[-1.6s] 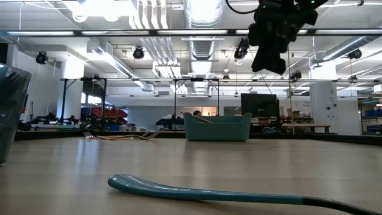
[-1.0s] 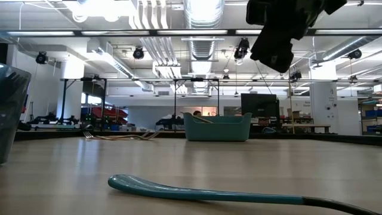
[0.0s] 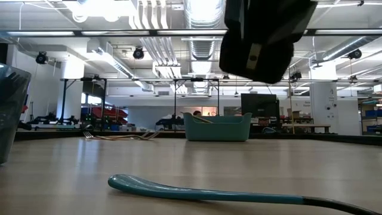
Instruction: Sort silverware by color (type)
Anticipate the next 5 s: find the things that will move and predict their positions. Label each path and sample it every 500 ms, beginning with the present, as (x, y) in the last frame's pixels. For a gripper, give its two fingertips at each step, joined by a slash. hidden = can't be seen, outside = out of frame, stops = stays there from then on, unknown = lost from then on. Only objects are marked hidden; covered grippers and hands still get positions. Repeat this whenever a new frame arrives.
teal-handled fork: (266, 196) (266, 196) (266, 196) (266, 196) (254, 189) (238, 179) hidden hidden hidden hidden hidden
robot's right gripper: (260, 19)/(256, 37) (303, 57)/(286, 88) (296, 98)/(270, 113) (317, 193)/(285, 185) (272, 204)/(260, 191) (268, 200)/(265, 197) (254, 129)/(253, 129) (201, 32)/(201, 32) outside outside outside

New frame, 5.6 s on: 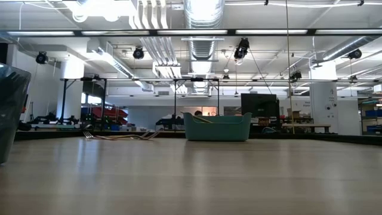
robot's left gripper: outside outside outside outside outside outside outside outside (35, 24)/(27, 11) (140, 41)/(146, 39) (194, 66)/(198, 60)
robot's right gripper: outside outside outside outside outside (225, 3)/(226, 5) (219, 20)/(220, 21) (220, 20)/(220, 21) outside outside outside

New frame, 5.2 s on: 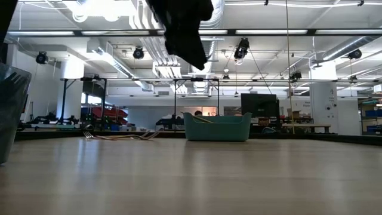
robot's left gripper: (201, 68)/(203, 63) (178, 30)/(176, 25) (156, 31)/(154, 28) (162, 44)/(163, 41) (172, 51)/(175, 48) (175, 42)/(178, 39) (175, 43)/(178, 40) (175, 44)/(178, 40) (176, 47)/(179, 43) (178, 45)/(181, 41) (180, 39)/(183, 34)
robot's right gripper: outside (220, 28)/(219, 28) (212, 48)/(207, 48) (235, 8)/(227, 7) outside (266, 0)/outside (233, 8)/(233, 4) (248, 57)/(250, 52) (266, 68)/(268, 62) (272, 75)/(274, 70) (272, 76)/(274, 71)

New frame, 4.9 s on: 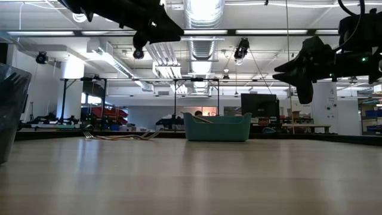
red-handled fork: (127, 137) (127, 137) (127, 137) (127, 137) (127, 137) (126, 137) (126, 137) (125, 137) (126, 131) (127, 124) (121, 129)
orange-handled fork: (129, 137) (129, 137) (129, 137) (129, 137) (129, 137) (129, 137) (130, 136) (130, 136) (130, 130) (131, 125) (124, 129)
orange-handled fork: (103, 137) (103, 137) (103, 137) (103, 137) (103, 137) (102, 137) (101, 137) (100, 137) (96, 138) (92, 138) (91, 139)
robot's left gripper: (180, 39)/(183, 34) (164, 57)/(168, 54) (140, 70)/(142, 67) (127, 96)/(130, 94) (128, 114)/(129, 113) (122, 127)/(123, 127) (115, 136)/(117, 137) (115, 139)/(118, 140) (116, 139)/(116, 139) (125, 125)/(125, 125) (113, 134)/(113, 134)

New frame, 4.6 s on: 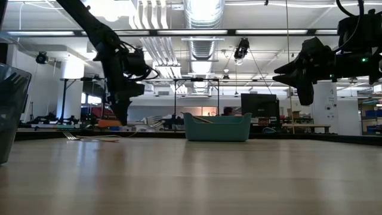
red-handled fork: (127, 123) (120, 130) (118, 135) (118, 136) (120, 136) (120, 133) (130, 109) (154, 81) (176, 67) (191, 59) (192, 57)
orange-handled fork: (131, 124) (123, 130) (121, 135) stops
robot's left gripper: (124, 125)/(124, 125) (112, 135)/(112, 135) (111, 135)/(112, 135) (120, 133)/(121, 133) (121, 139)/(123, 139) (123, 138)/(123, 138) (133, 109)/(133, 109) (160, 75)/(160, 75) (183, 63)/(183, 63) (194, 56)/(194, 56) (195, 52)/(195, 52)
robot's right gripper: (272, 78)/(274, 73) (272, 78)/(274, 73) (272, 78)/(274, 73) (272, 78)/(273, 73) (272, 78)/(273, 73) (272, 78)/(274, 73) (272, 78)/(274, 73) (272, 78)/(274, 73) (272, 78)/(273, 73) (272, 78)/(272, 72) (270, 71)/(271, 75)

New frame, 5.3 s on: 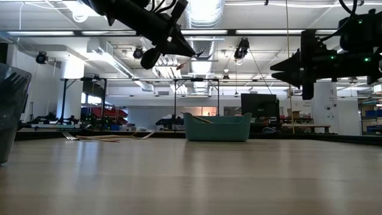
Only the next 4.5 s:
red-handled fork: (191, 59) (190, 61) (198, 61) (205, 62) (213, 63) (215, 60) (216, 57) (217, 53) (216, 53) (217, 49)
robot's left gripper: (194, 54)/(194, 54) (194, 55)/(194, 55) (202, 71)/(202, 71) (213, 67)/(213, 67) (218, 62)/(218, 62) (218, 60)/(218, 60) (216, 48)/(216, 48) (215, 49)/(215, 49) (216, 49)/(216, 49) (216, 45)/(216, 45)
robot's right gripper: (270, 70)/(271, 75) (267, 64)/(268, 71) (258, 68)/(262, 74) (241, 62)/(246, 69) (219, 64)/(223, 70) (214, 61)/(218, 66) (212, 57)/(216, 62) (216, 48)/(219, 53) (217, 48)/(220, 53) (221, 53)/(225, 58)

